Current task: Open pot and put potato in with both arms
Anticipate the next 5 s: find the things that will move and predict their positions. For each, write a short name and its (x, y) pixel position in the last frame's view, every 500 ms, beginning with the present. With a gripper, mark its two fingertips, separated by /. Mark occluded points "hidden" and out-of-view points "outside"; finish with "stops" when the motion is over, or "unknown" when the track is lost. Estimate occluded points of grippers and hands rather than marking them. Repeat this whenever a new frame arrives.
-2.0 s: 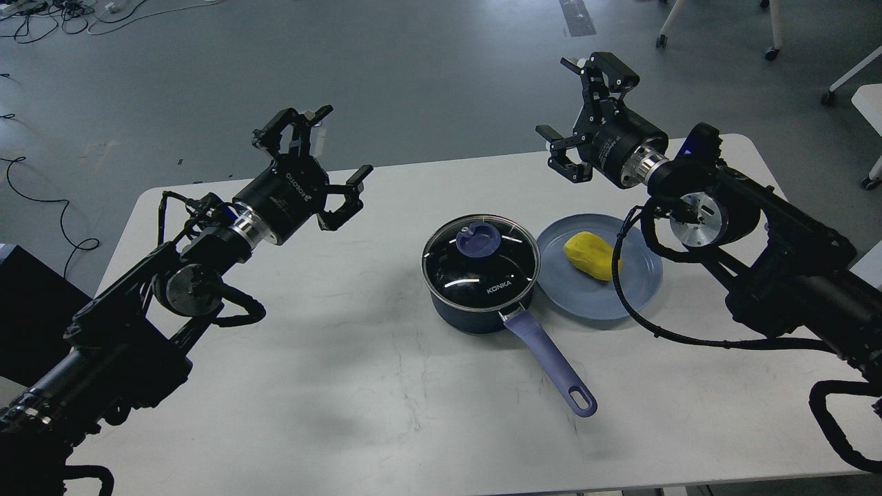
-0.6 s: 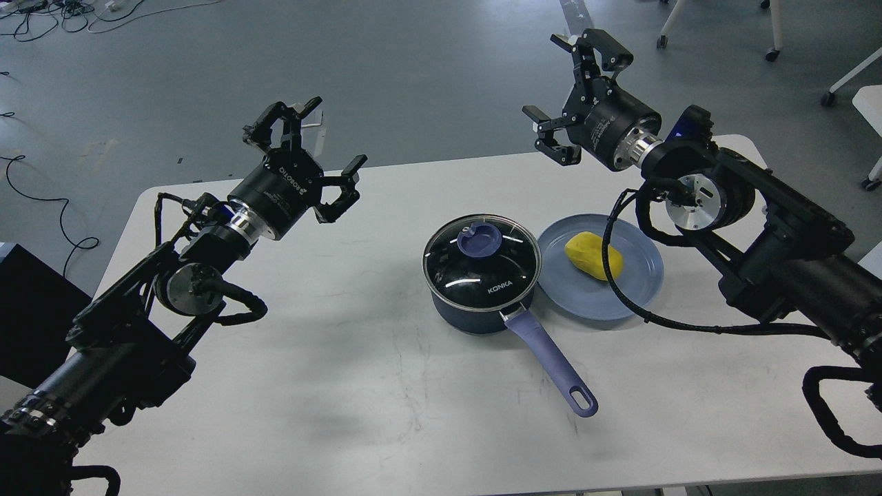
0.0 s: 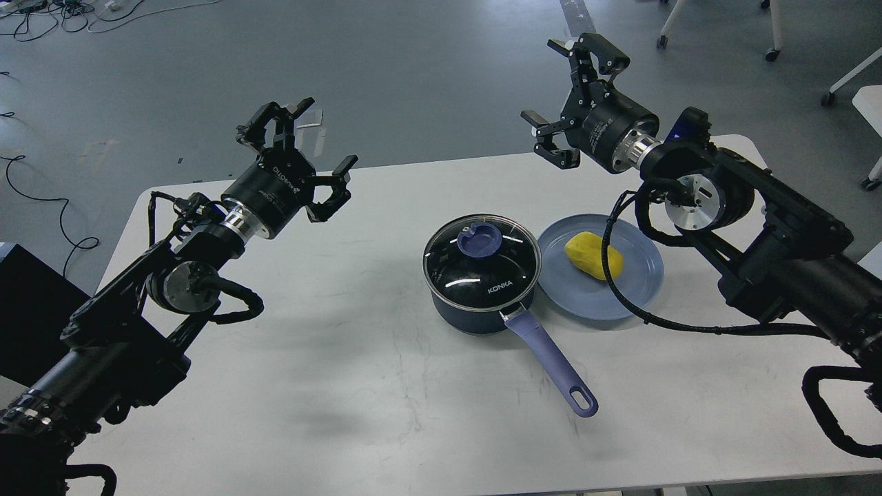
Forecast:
glass lid with blue knob: (480, 262) (480, 262) (480, 262) (482, 262) (481, 262) (482, 262) (484, 262) (485, 261) (486, 259) (430, 231) (372, 207)
robot's left gripper: (310, 100)/(353, 151) (385, 10)/(386, 54) (564, 213)/(526, 165) (539, 250)/(508, 199) (528, 266)/(497, 218) (518, 257)/(484, 215) (516, 273)/(485, 229) (506, 268)/(477, 230) (503, 257)/(489, 239) (510, 215)/(495, 195) (381, 200)/(364, 184)
robot's right gripper: (547, 41)/(521, 107) (612, 24)/(577, 89) (686, 49)/(650, 110) (698, 55)/(662, 116) (699, 56)/(662, 116) (698, 56)/(662, 116) (699, 61)/(663, 120) (699, 62)/(663, 121) (701, 69)/(666, 127) (701, 72)/(666, 130) (697, 65)/(662, 124)

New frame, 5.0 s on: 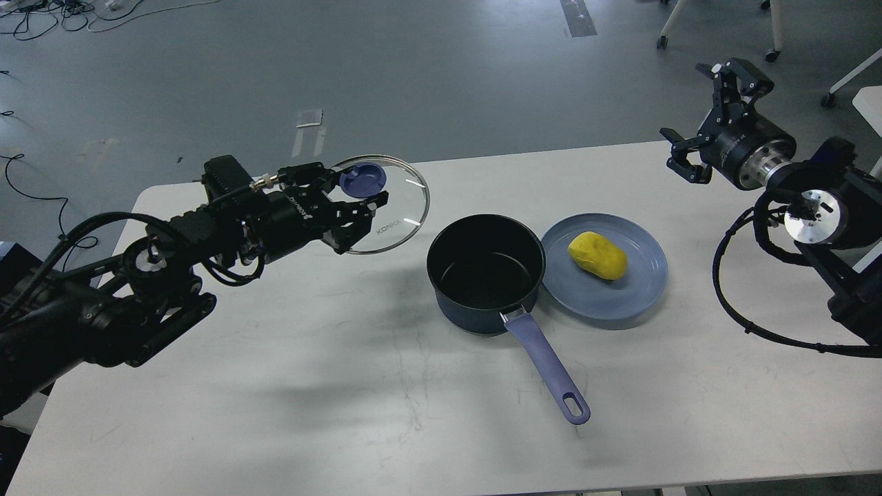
glass lid with blue knob: (375, 204) (332, 264) (342, 298) (335, 307) stops
yellow potato: (597, 255) (597, 255) (597, 255) (597, 255) (597, 255) (597, 255) (597, 255) (597, 255) (594, 243) (581, 217) (538, 238)
robot's left gripper: (386, 198)/(369, 182) (346, 273)/(329, 258) (355, 288)/(333, 272) (353, 299)/(314, 276) (334, 149)/(300, 156) (327, 9)/(351, 73) (317, 40)/(345, 100) (317, 48)/(343, 107) (317, 65)/(340, 122) (320, 66)/(340, 123) (326, 67)/(346, 124)
robot's right gripper: (697, 65)/(662, 124) (695, 67)/(661, 126) (699, 69)/(665, 128) (701, 69)/(666, 128) (705, 53)/(673, 115) (616, 130)/(645, 143) (610, 238)/(644, 213) (589, 263)/(621, 234) (592, 269)/(609, 253) (580, 230)/(592, 217) (536, 215)/(546, 199)

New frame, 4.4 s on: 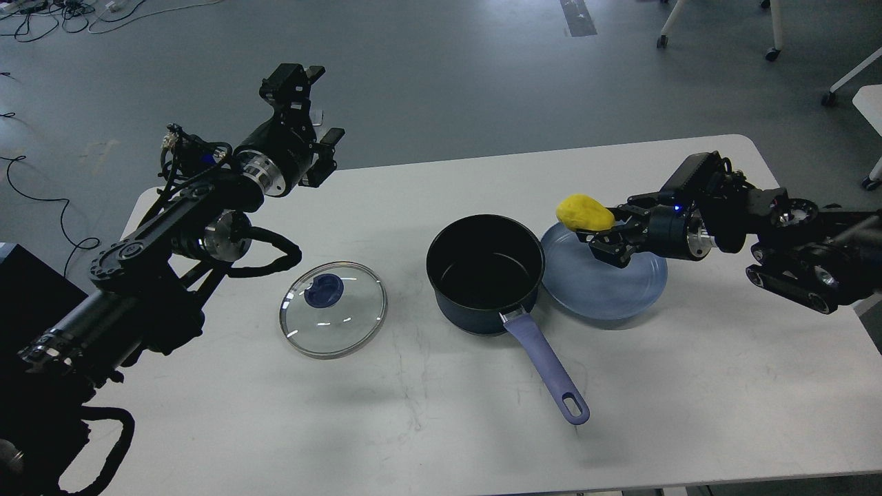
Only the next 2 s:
yellow potato: (586, 215) (543, 236) (500, 257) (457, 278) (459, 284)
robot's left gripper: (320, 66)/(340, 123) (326, 67)/(346, 123) (327, 67)/(348, 124) (324, 65)/(346, 122) (332, 90)/(367, 143)
robot's right gripper: (581, 237)/(594, 223) (545, 211)/(556, 196) (505, 260)/(529, 216) (484, 168)/(518, 152) (555, 29)/(534, 97)

